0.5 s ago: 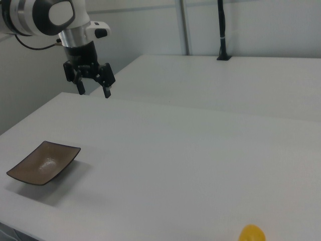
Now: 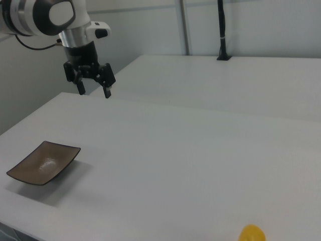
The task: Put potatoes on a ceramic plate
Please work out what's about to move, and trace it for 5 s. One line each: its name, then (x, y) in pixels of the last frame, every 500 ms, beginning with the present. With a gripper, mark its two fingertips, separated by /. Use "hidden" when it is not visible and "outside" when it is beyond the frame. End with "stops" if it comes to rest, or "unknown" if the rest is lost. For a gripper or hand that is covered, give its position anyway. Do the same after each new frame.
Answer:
gripper: (108, 97)/(84, 94) (111, 96)/(86, 95) (121, 97)/(94, 97) (142, 102)/(115, 102) (186, 114)/(155, 112) (230, 147)/(196, 145) (247, 185)/(213, 182) (256, 214)/(222, 210) (262, 231)/(227, 230) (268, 239)/(234, 239) outside

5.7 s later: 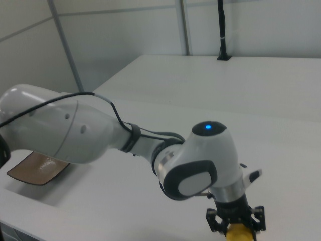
yellow potato: (239, 235) (201, 197) (162, 159) (123, 121) (90, 125) (57, 131) (37, 141) (40, 154) (42, 161) stops
gripper: (255, 240)/(231, 240) (229, 197)/(205, 197) (187, 153)/(164, 152) (138, 126)/(118, 126) (93, 118)/(77, 117) (57, 129)/(42, 129) (48, 146)/(36, 144) (50, 160)/(38, 158) (53, 166)/(39, 163) (53, 152)/(38, 148) (56, 120)/(41, 115)

